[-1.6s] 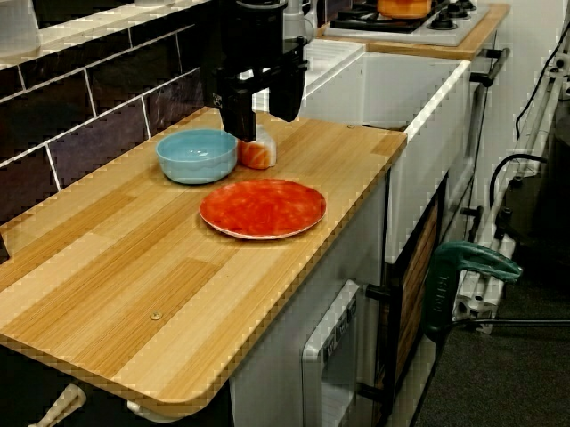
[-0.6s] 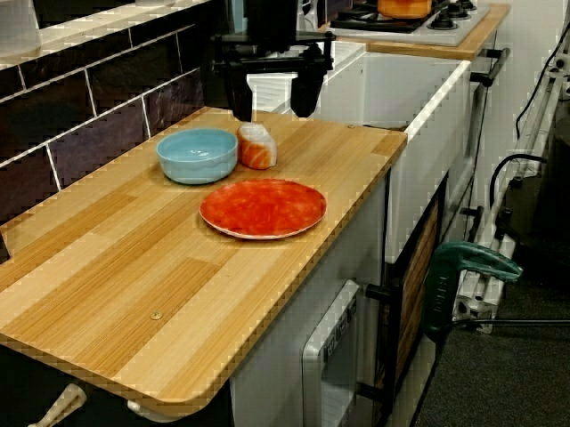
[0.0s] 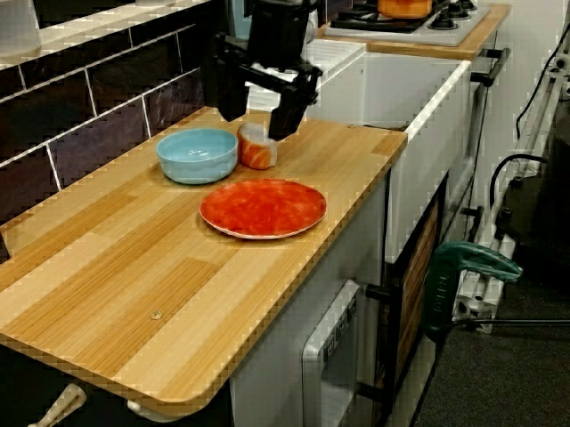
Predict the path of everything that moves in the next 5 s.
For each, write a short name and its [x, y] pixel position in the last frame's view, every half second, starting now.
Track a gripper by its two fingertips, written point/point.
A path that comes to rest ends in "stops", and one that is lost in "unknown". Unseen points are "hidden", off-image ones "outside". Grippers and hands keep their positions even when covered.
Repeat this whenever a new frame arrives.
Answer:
light blue bowl: [197, 157] [197, 157] [197, 157] [196, 157] [195, 157] [193, 157] [179, 158] [160, 163] [137, 185] [125, 206] [121, 229]
red plate: [263, 209] [263, 209] [263, 209] [264, 209] [269, 208] [274, 207] stops
black robot gripper: [231, 120]/[277, 140] [217, 129]/[265, 148] [204, 137]/[252, 157] [195, 146]/[241, 165] [204, 156]/[236, 171] [213, 166]/[231, 178] [203, 168]/[219, 178] [188, 172]/[205, 181] [171, 194]/[191, 202] [156, 213]/[189, 219] [142, 231]/[196, 232]

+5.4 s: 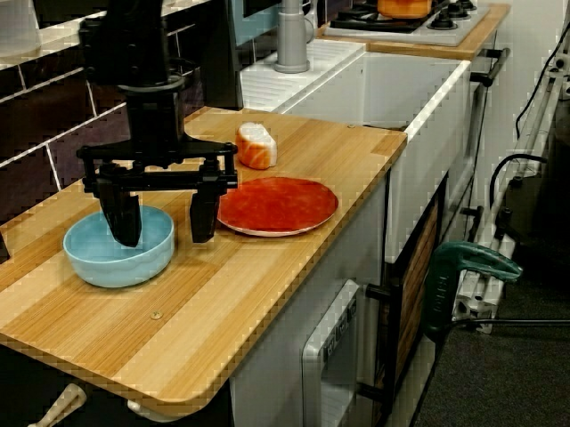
black robot gripper: [130, 246]/[201, 242] [158, 205]/[228, 194] [185, 172]/[250, 157] [208, 148]/[264, 135] [231, 125]/[278, 114] [230, 123]/[278, 113] [227, 129]/[275, 120] [225, 135]/[272, 126] [222, 141]/[269, 133] [221, 144]/[267, 137] [222, 148]/[269, 141]

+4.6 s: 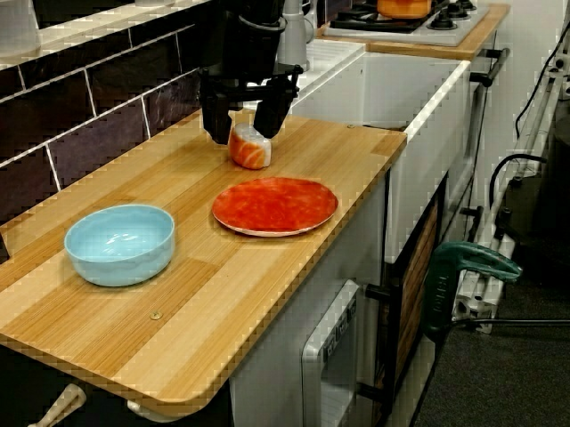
toy salmon sushi: [249, 147] [250, 146] [248, 145] [244, 144] [243, 141] [247, 137] [253, 145] [260, 157] [266, 168] [269, 180] [272, 192]
black robot gripper: [221, 144]/[266, 138] [223, 149]/[270, 142] [225, 152]/[270, 144] [229, 150]/[267, 142] [232, 148]/[267, 138] [236, 144]/[271, 132] [242, 154]/[277, 140] [248, 167]/[284, 151] [254, 181]/[291, 162] [250, 189]/[293, 167] [246, 198]/[294, 173]

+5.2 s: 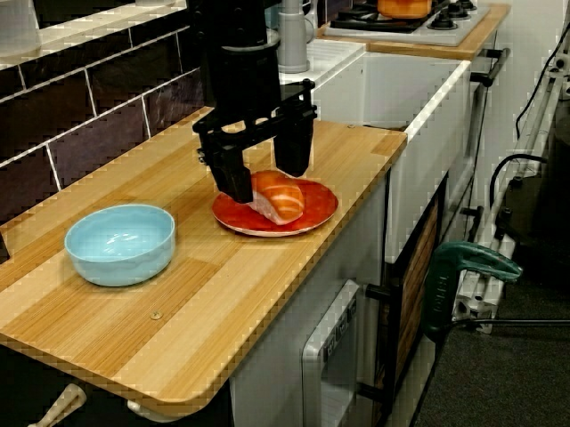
red plate: [275, 206] [275, 206] [275, 206] [275, 206] [275, 206] [274, 203] [272, 198] [270, 192] [274, 179] [278, 164] [281, 149]
toy salmon sushi: [273, 197] [273, 197] [273, 197] [273, 197] [273, 197] [272, 194] [271, 190] [269, 186] [272, 172] [275, 156] [278, 141]
black robot gripper: [244, 202]/[295, 175] [215, 204]/[277, 185] [185, 206]/[258, 194] [202, 229]/[275, 216] [218, 253]/[292, 238] [228, 258]/[300, 243] [234, 252]/[304, 238] [240, 245]/[307, 232] [248, 227]/[311, 216] [255, 207]/[315, 197] [261, 188]/[320, 178]

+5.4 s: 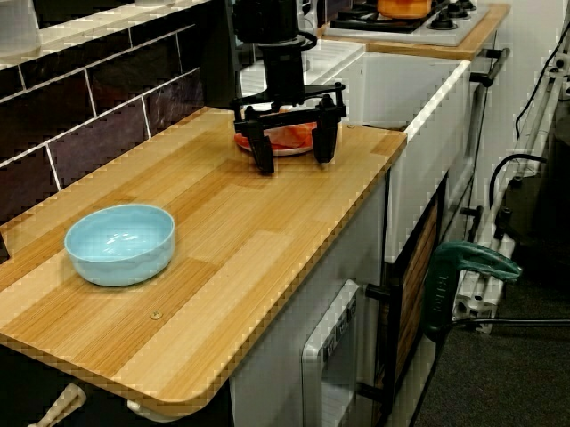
toy salmon sushi: [280, 129] [280, 129] [280, 129] [280, 129] [280, 129] [280, 129] [276, 126] [266, 117] [257, 109] [244, 108] [219, 138]
black robot gripper: [266, 173]/[324, 163] [269, 151]/[322, 138] [271, 130]/[319, 112] [272, 123]/[315, 103] [271, 127]/[309, 105] [270, 130]/[303, 107] [265, 132]/[296, 108] [255, 130]/[287, 106] [244, 128]/[277, 105] [231, 133]/[265, 109] [204, 164]/[242, 139]

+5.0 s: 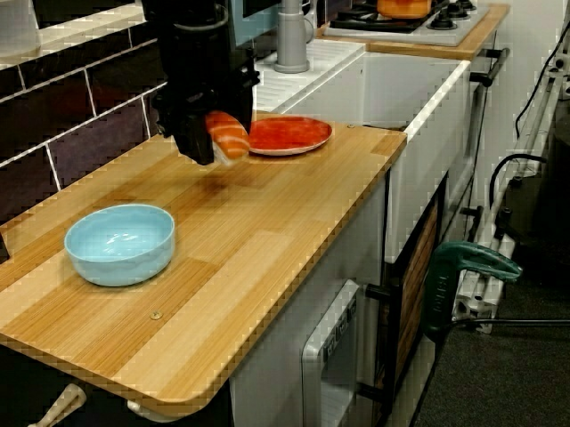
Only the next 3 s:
toy salmon sushi: [219, 138] [229, 149] [240, 160] [250, 171] stops
black robot gripper: [204, 164]/[242, 139] [213, 174]/[253, 150] [222, 185]/[263, 160] [232, 195]/[273, 171] [235, 188]/[278, 162] [237, 175]/[281, 149] [239, 168]/[283, 141]

